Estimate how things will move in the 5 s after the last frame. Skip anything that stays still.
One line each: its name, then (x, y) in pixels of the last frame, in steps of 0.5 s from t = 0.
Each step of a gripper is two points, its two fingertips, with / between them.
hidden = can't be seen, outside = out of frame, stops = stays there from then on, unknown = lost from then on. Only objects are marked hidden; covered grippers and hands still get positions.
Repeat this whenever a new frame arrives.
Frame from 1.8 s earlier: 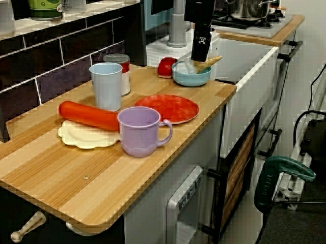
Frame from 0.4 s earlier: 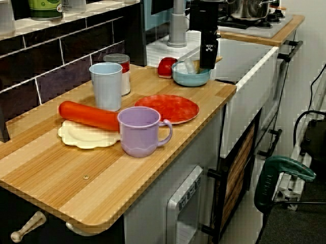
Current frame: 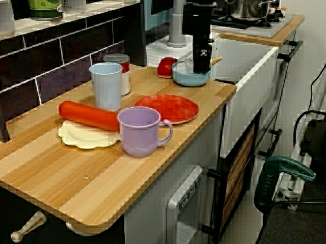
toy ice cream cone: (194, 68) (191, 66) (189, 65) (187, 58) (186, 48) (184, 39) (179, 38) (175, 36) (170, 35) (167, 48) (164, 61)
light blue bowl: (192, 74) (189, 73) (186, 72) (185, 72) (183, 72) stops
black robot gripper: (201, 72)/(202, 60) (196, 71)/(198, 62) (192, 70)/(193, 63) (189, 64)/(190, 57) (188, 53)/(189, 46) (186, 43)/(187, 37) (181, 42)/(182, 36) (176, 41)/(177, 34) (171, 40)/(172, 33) (168, 53)/(170, 46) (166, 67)/(168, 60)

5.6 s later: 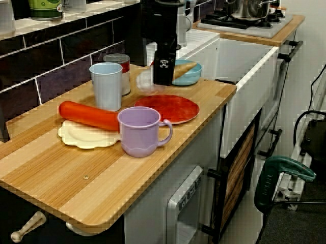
toy ice cream cone: (161, 77) (162, 85) (164, 93) (165, 99) stops
black robot gripper: (162, 84)/(165, 76) (164, 91)/(167, 82) (166, 98)/(169, 88) (165, 101)/(168, 90) (153, 87)/(156, 74) (148, 82)/(152, 68) stops

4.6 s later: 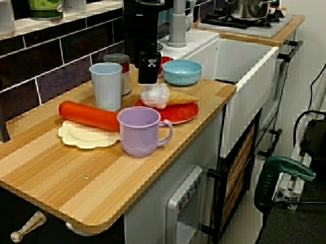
black robot gripper: (147, 83)/(151, 69) (147, 83)/(151, 69) (147, 83)/(151, 69) (147, 83)/(151, 69) (148, 82)/(152, 68) (151, 79)/(154, 66) (156, 68)/(159, 55) (161, 54)/(165, 43) (167, 40)/(171, 30) (173, 48)/(177, 38) (176, 54)/(179, 43)

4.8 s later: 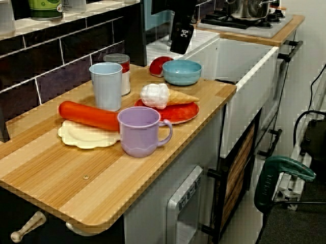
black robot gripper: (177, 53)/(180, 42) (175, 55)/(178, 44) (173, 56)/(177, 45) (173, 56)/(177, 45) (173, 56)/(177, 45) (189, 54)/(192, 44) (196, 56)/(199, 46) (187, 62)/(191, 51) (179, 68)/(183, 57) (173, 74)/(177, 63) (175, 79)/(180, 68)

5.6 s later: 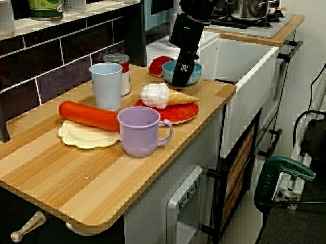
light blue bowl: (182, 72) (182, 72) (182, 73) (179, 66) (175, 54) (169, 44) (154, 38) (140, 32) (125, 31) (119, 34) (119, 39)
black robot gripper: (179, 85)/(183, 73) (178, 85)/(181, 76) (178, 84)/(179, 78) (175, 78)/(176, 73) (171, 68)/(173, 63) (165, 58)/(167, 54) (151, 52)/(154, 48) (138, 46)/(140, 42) (123, 45)/(125, 41) (116, 47)/(119, 43) (116, 52)/(119, 48)

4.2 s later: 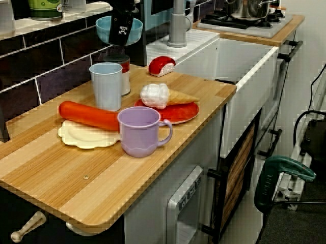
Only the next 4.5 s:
light blue bowl: (119, 30) (119, 36) (119, 40) (120, 44) (122, 47) stops
black robot gripper: (117, 45)/(119, 41) (116, 49)/(119, 45) (117, 52)/(119, 48) (118, 54)/(120, 49) (119, 55)/(122, 50) (120, 62)/(126, 50) (121, 61)/(127, 49) (124, 56)/(129, 44) (129, 47)/(133, 36) (132, 41)/(137, 30)

